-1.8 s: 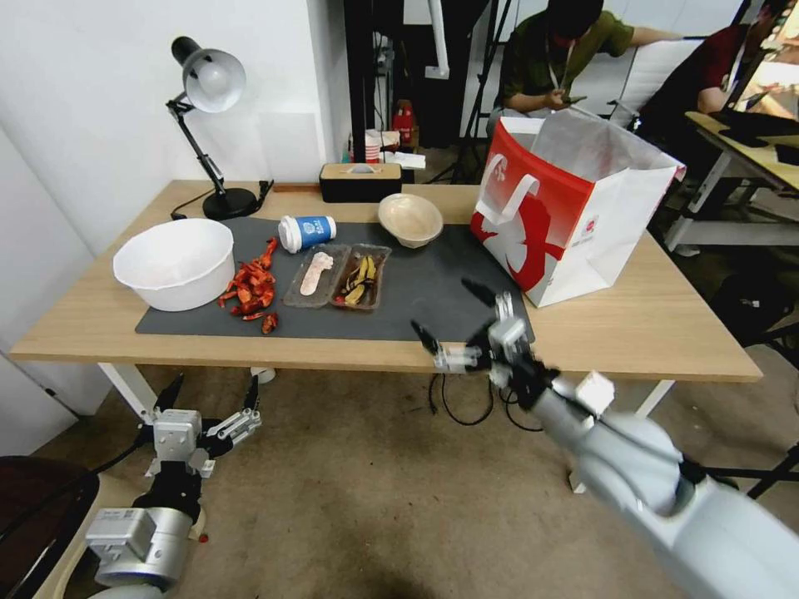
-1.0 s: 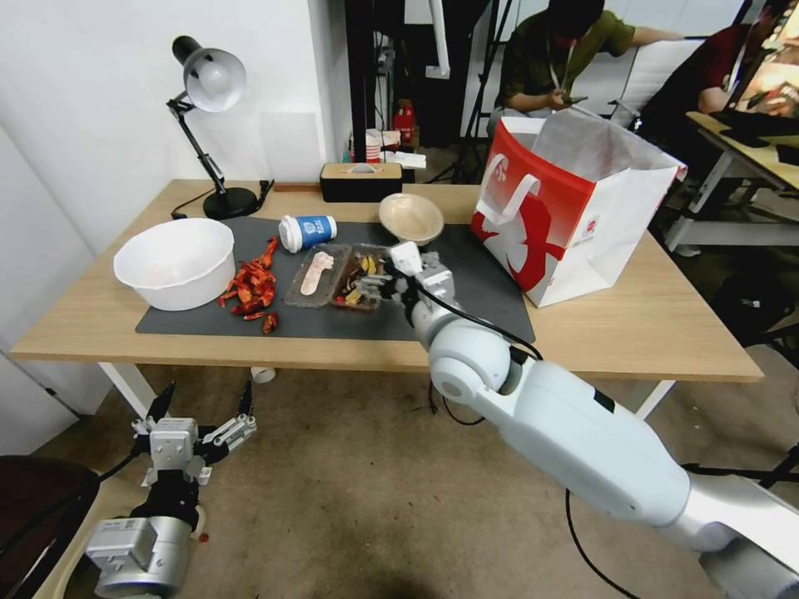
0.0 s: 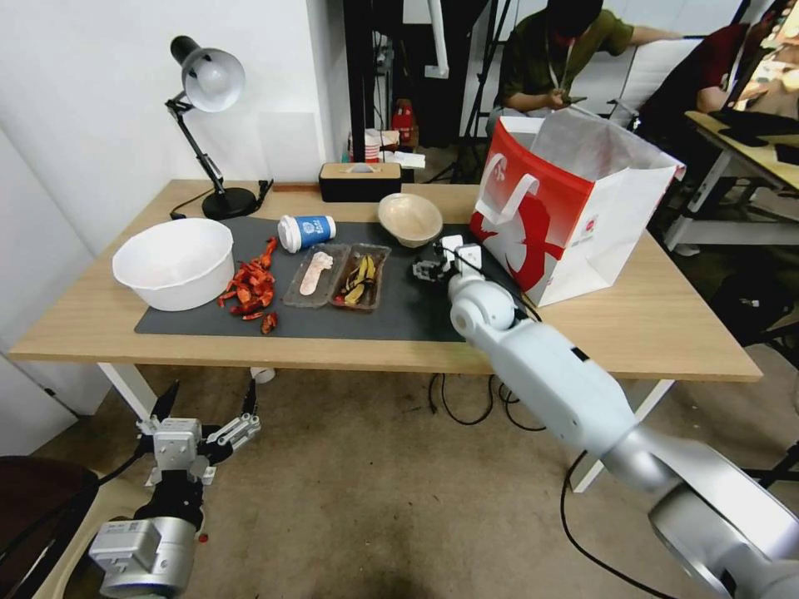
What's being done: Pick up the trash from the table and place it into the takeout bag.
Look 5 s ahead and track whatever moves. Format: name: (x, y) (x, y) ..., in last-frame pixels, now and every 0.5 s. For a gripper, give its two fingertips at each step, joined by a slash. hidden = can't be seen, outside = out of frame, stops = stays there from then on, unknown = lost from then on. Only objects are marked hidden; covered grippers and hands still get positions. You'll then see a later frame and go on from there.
beige paper bowl: (409, 220) (409, 220) (406, 217) (405, 215) (405, 214) (404, 214) (402, 213) (399, 215) (404, 195) (415, 160) (513, 123)
clear plastic box with food scraps: (337, 277) (337, 277) (337, 277) (337, 277) (337, 277) (337, 277) (337, 277) (337, 277) (331, 282) (321, 289) (321, 289)
robot's right gripper: (461, 248)/(418, 253) (441, 238)/(399, 238) (429, 231)/(388, 230) (441, 223)/(401, 218) (444, 224)/(405, 218) (440, 221)/(403, 214) (430, 230)/(414, 227) (423, 230)/(423, 230) (422, 219)/(422, 220) (458, 170)/(458, 171) (648, 48)/(647, 49)

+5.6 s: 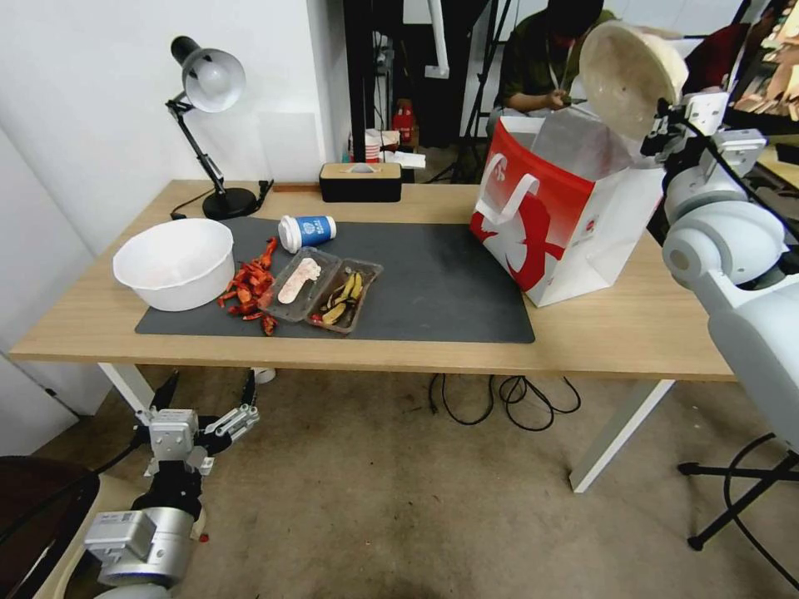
beige paper bowl: (630, 79) (609, 146) hidden hidden hidden hidden hidden hidden hidden hidden hidden
robot's left gripper: (179, 373)/(252, 372) (181, 375)/(253, 373) (178, 372)/(250, 370) (175, 367)/(247, 365) (178, 362)/(250, 361) (179, 358)/(250, 358) (184, 288)/(252, 293) (207, 166)/(263, 190) (288, 140)/(327, 173) (306, 166)/(334, 201) (286, 192)/(310, 225)
robot's right gripper: (673, 93)/(672, 93) (673, 106)/(643, 109) (675, 94)/(606, 100) (636, 163)/(567, 180) (621, 333)/(558, 348) (604, 388)/(545, 393) (593, 387)/(535, 395) (586, 376)/(526, 386) (597, 376)/(534, 384) (606, 380)/(543, 386) (609, 381)/(546, 386)

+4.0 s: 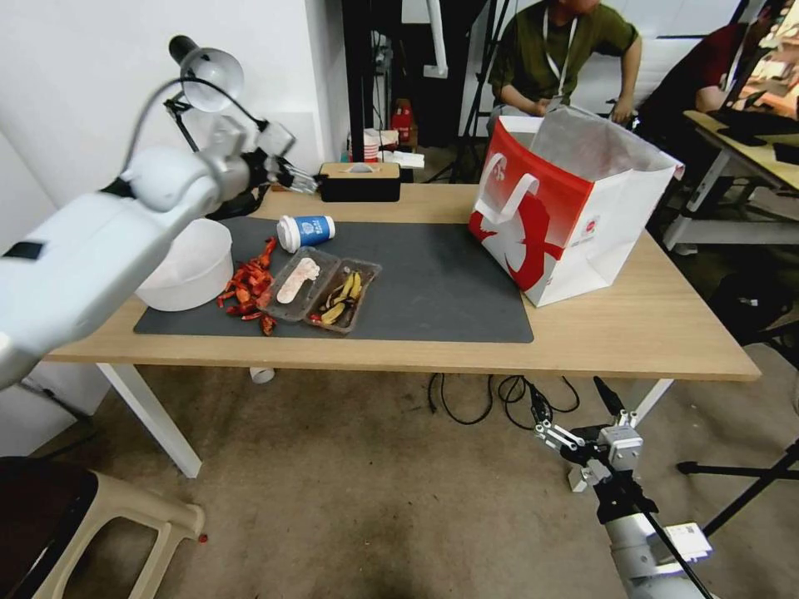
blue and white coffee cup: (307, 232) (304, 229) (301, 226) (298, 223) (295, 223) (292, 222) (288, 221) (288, 221) (288, 222) (286, 221) (278, 211)
robot's left gripper: (288, 140)/(327, 173) (306, 166)/(334, 201) (286, 192)/(310, 225) (279, 212)/(304, 243) (272, 215)/(298, 245) (281, 205)/(310, 233) (278, 210)/(310, 235) (275, 213)/(303, 235) (278, 221)/(301, 239) (275, 218)/(298, 236) (265, 206)/(287, 221)
robot's right gripper: (597, 376)/(534, 384) (606, 380)/(543, 386) (609, 381)/(546, 386) (602, 379)/(541, 385) (597, 378)/(537, 384) (605, 380)/(545, 385) (616, 381)/(554, 385) (617, 379)/(555, 384) (619, 376)/(556, 380) (615, 374)/(553, 378) (611, 369)/(550, 374)

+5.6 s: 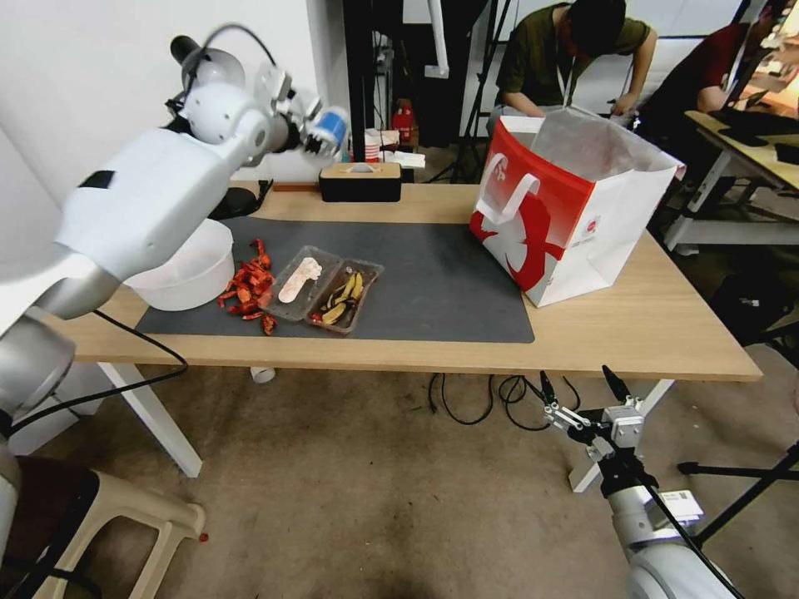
blue and white coffee cup: (325, 136) (434, 64) (574, 44) (628, 86) (595, 129) (602, 144) hidden hidden hidden hidden hidden
robot's left gripper: (313, 129)/(340, 142) (443, 44)/(475, 58) (557, 46)/(591, 61) (590, 91)/(618, 114) (572, 118)/(596, 143) (580, 110)/(620, 151) (563, 21)/(615, 58) (430, 22)/(488, 50) (314, 92)/(374, 109) (229, 227)/(290, 239) (209, 352)/(270, 363)
robot's right gripper: (605, 365)/(545, 371) (602, 366)/(541, 371) (613, 368)/(550, 372) (629, 378)/(565, 379) (632, 382)/(567, 383) (629, 380)/(565, 381) (625, 375)/(561, 377) (611, 366)/(548, 370) (605, 363)/(541, 369) (600, 357)/(537, 364) (600, 356)/(537, 363)

